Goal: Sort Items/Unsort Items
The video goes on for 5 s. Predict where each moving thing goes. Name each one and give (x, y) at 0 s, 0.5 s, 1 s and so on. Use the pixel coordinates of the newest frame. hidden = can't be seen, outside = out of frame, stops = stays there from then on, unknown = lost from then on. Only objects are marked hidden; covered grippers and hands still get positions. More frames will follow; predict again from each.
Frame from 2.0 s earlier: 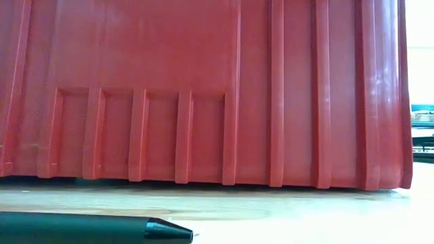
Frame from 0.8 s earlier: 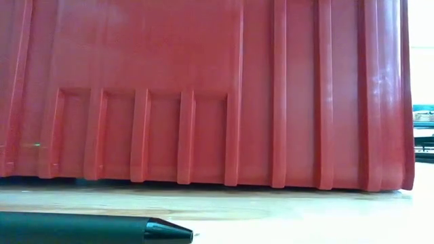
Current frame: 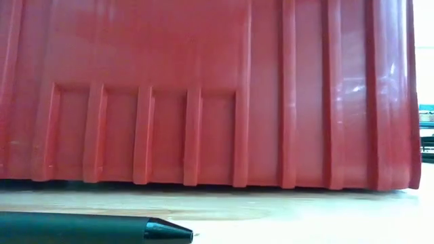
red ribbed plastic bin: (205, 90) (204, 90) (212, 90) (194, 85) (192, 83) (194, 85) (197, 84) (199, 88) (196, 83) (194, 80) (194, 80)

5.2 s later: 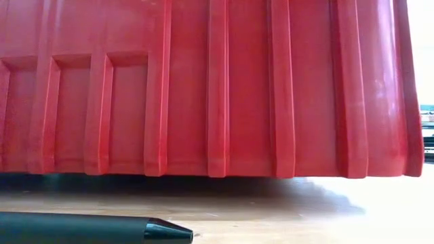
red ribbed plastic bin: (194, 81) (194, 83) (193, 86) (187, 87) (179, 87) (173, 87) (172, 87) (171, 86) (170, 86) (173, 88) (174, 87)

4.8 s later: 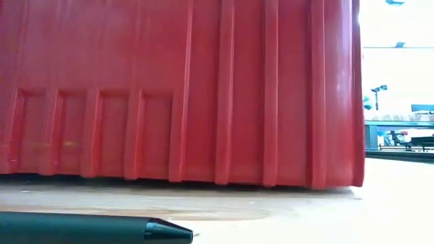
red ribbed plastic bin: (176, 88) (172, 86) (169, 84) (166, 84) (168, 85) stops

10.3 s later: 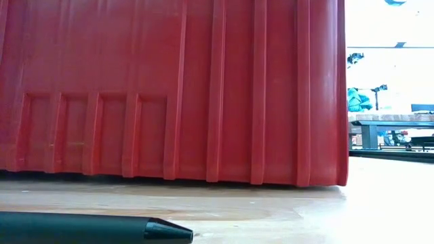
red ribbed plastic bin: (167, 87) (169, 87) (176, 87) (180, 89) (210, 87) (217, 86) (217, 86) (216, 86) (220, 86) (239, 86) (254, 86)
white paper label with red writing: hidden hidden hidden hidden (20, 178) (33, 178) (32, 178) (31, 178) (35, 178) (60, 183) (86, 185)

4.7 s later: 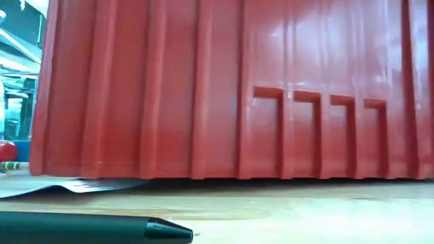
red ribbed plastic bin: (250, 86) (258, 86) (264, 87) (267, 87) (273, 87) (273, 87) (277, 87) stops
white paper label with red writing: (78, 184) (92, 185) (104, 185) (109, 185) (120, 184) (120, 184) (126, 184) (126, 185) (126, 185) (129, 185) (131, 184)
wooden pencil with green and yellow ferrule: (51, 167) (62, 167) (71, 166) (75, 166) (83, 166) stops

